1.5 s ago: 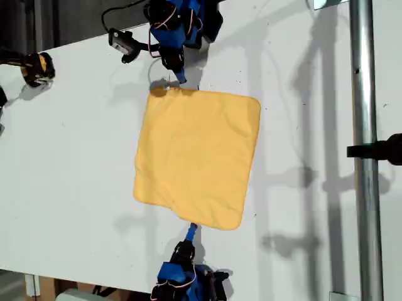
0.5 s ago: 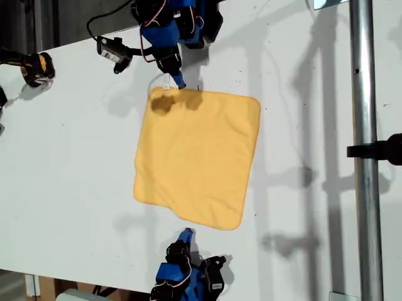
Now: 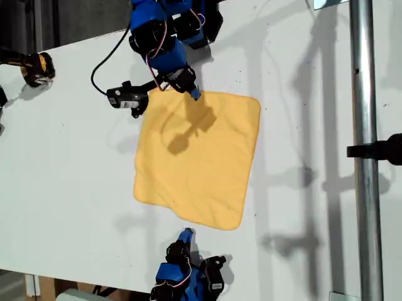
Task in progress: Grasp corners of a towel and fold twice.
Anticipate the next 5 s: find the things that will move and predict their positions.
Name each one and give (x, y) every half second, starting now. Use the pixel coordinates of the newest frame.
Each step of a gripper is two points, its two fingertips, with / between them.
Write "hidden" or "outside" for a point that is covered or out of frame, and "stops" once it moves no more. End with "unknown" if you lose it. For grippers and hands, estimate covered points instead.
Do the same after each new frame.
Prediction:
robot's left gripper: (193, 231)/(193, 231) (193, 231)/(193, 231) (193, 231)/(193, 231) (193, 231)/(193, 231) (193, 231)/(193, 231) (193, 231)/(193, 231) (193, 230)/(193, 230) (193, 234)/(193, 234) (210, 230)/(210, 230) (219, 231)/(212, 223) (218, 235)/(205, 217)
robot's right gripper: (197, 96)/(197, 96) (218, 95)/(216, 97) (223, 96)/(208, 117) (236, 92)/(218, 108) (240, 96)/(223, 110) (249, 106)/(247, 108) (249, 106)/(249, 107) (247, 108)/(247, 108) stops

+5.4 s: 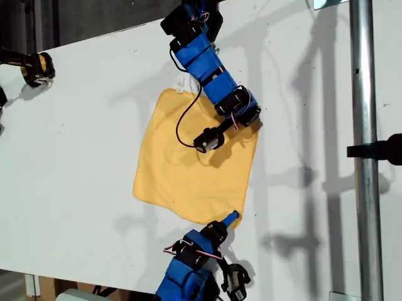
yellow towel: (198, 158) (198, 158) (198, 158) (198, 156) (199, 155) (204, 156) (198, 155) (185, 153) (177, 151) (175, 148) (172, 145)
robot's left gripper: (224, 231)/(211, 216) (226, 232)/(213, 218) (228, 226)/(217, 217) (230, 222)/(230, 222) (233, 224)/(233, 224) (243, 227)/(242, 227) (211, 216)/(211, 215) (174, 212)/(174, 212) (149, 204)/(149, 204) (129, 198)/(129, 198) (157, 202)/(157, 201)
robot's right gripper: (246, 110)/(246, 110) (248, 111)/(248, 111) (251, 110)/(251, 110) (251, 109)/(251, 109) (253, 104)/(253, 104) (271, 112)/(270, 113) (228, 109)/(228, 109) (185, 91)/(185, 91) (162, 85)/(162, 85) (139, 80)/(139, 80) (166, 85)/(166, 85)

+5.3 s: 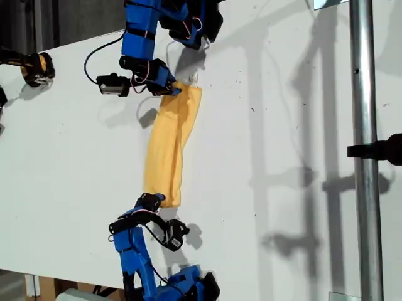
robot's left gripper: (165, 204)/(164, 204) (171, 206)/(171, 206) (168, 211)/(152, 199) (162, 223)/(146, 213) (185, 226)/(172, 220) (192, 227)/(183, 223) (193, 227)/(185, 224) stops
robot's right gripper: (179, 84)/(179, 84) (188, 87)/(188, 87) (188, 76)/(174, 79) (180, 65)/(164, 68) (201, 55)/(185, 58) (205, 65)/(187, 66) (193, 73)/(175, 70) (188, 85)/(169, 81) (192, 86)/(173, 83) (191, 82)/(172, 80) (193, 90)/(174, 89)

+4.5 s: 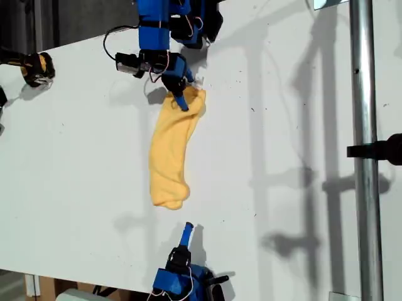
yellow towel: (173, 147) (173, 148) (178, 143) (184, 135) (191, 128) (189, 134) (186, 140) stops
robot's left gripper: (193, 228)/(187, 225) (193, 228)/(187, 225) (195, 228)/(188, 226) (195, 228)/(188, 226) (195, 228)/(189, 226) (196, 229)/(190, 226) (196, 229)/(190, 226) (196, 229)/(190, 226) (196, 228)/(188, 225) (199, 227)/(190, 223) (202, 226)/(194, 224)
robot's right gripper: (192, 83)/(172, 81) (193, 91)/(174, 89) (186, 102)/(185, 102) (195, 77)/(194, 77) (205, 89)/(205, 89) (191, 124)/(190, 124) (186, 145)/(186, 145) (177, 156)/(159, 162) (158, 143)/(146, 146) (184, 90)/(184, 90) (197, 79)/(196, 79)

